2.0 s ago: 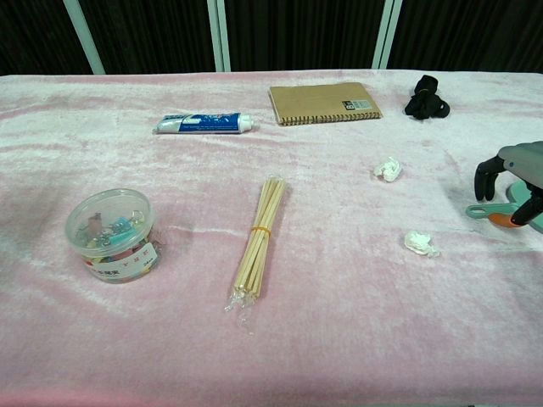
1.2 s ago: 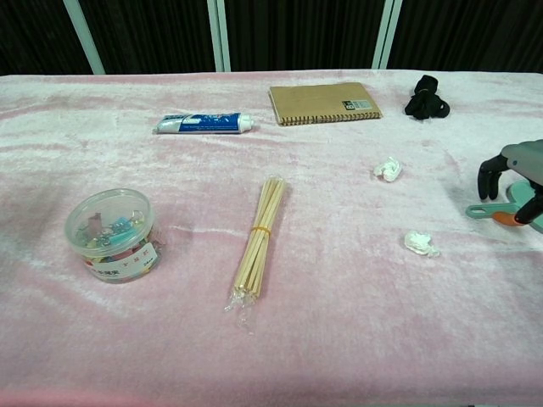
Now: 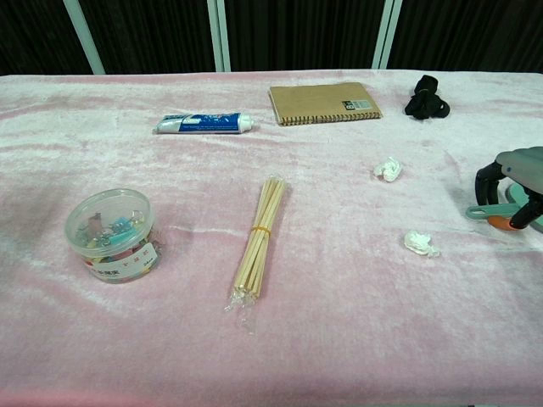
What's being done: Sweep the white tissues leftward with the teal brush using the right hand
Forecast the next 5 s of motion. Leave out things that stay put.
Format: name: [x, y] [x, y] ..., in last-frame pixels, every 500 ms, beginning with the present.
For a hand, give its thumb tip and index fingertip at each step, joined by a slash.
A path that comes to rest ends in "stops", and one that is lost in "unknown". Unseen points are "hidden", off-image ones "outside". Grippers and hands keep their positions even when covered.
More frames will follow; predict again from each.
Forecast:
teal brush: [540, 209] [535, 205] [531, 187] [528, 216] [503, 244] [479, 244] [443, 220] [420, 200] [399, 163] [420, 137] [434, 156]
crumpled white tissue: [421, 244] [421, 244] [421, 244] [421, 244] [421, 244] [421, 244] [421, 244] [412, 239] [384, 221] stops
right robot hand: [489, 220]/[483, 205] [480, 213]/[473, 199] [484, 154]/[484, 141] [485, 186]/[484, 170] [456, 198]/[456, 181] [429, 195]/[433, 178] [400, 162]/[406, 152] [383, 137]/[391, 129] [377, 93]/[384, 85] [402, 65]/[406, 59] [400, 93]/[401, 79]

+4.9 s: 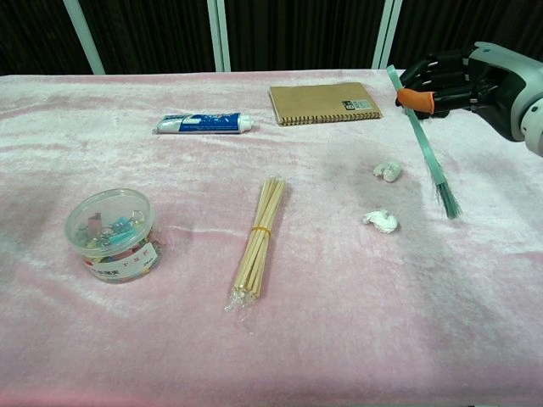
teal brush: [434, 159] [438, 144] [410, 145] [364, 149] [359, 130] [391, 145] [402, 170] [388, 177] [368, 168] [361, 143] [422, 128]
crumpled white tissue: [382, 221] [382, 221] [382, 221] [382, 221] [382, 221] [382, 221] [382, 221] [378, 223] [362, 225] [345, 226] [344, 227]
crumpled white tissue: [388, 170] [388, 170] [388, 170] [366, 174] [351, 178] [346, 179] stops
right robot hand: [399, 94]/[400, 81] [404, 88]/[405, 75] [377, 93]/[378, 80] [330, 97]/[331, 83] [327, 66]/[329, 52] [354, 85]/[357, 69] [364, 117]/[367, 102] [356, 120]/[362, 108] [349, 101]/[357, 92] [355, 66]/[363, 58] [402, 62]/[408, 51]

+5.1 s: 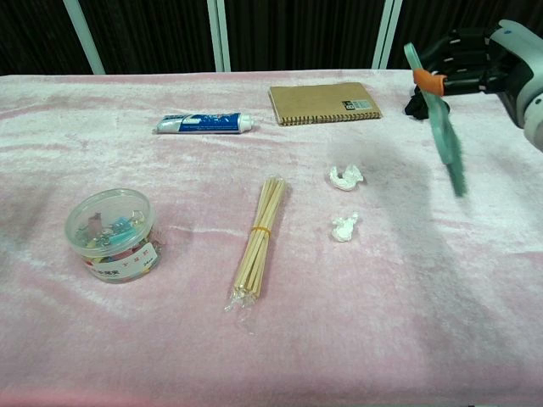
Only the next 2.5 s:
teal brush: [444, 132] [511, 160] [500, 187] [499, 207] stops
right robot hand: [415, 74]/[419, 62] [455, 148]/[451, 135] [439, 183]/[434, 168] [453, 218]/[434, 181] [492, 168]/[476, 101] outside

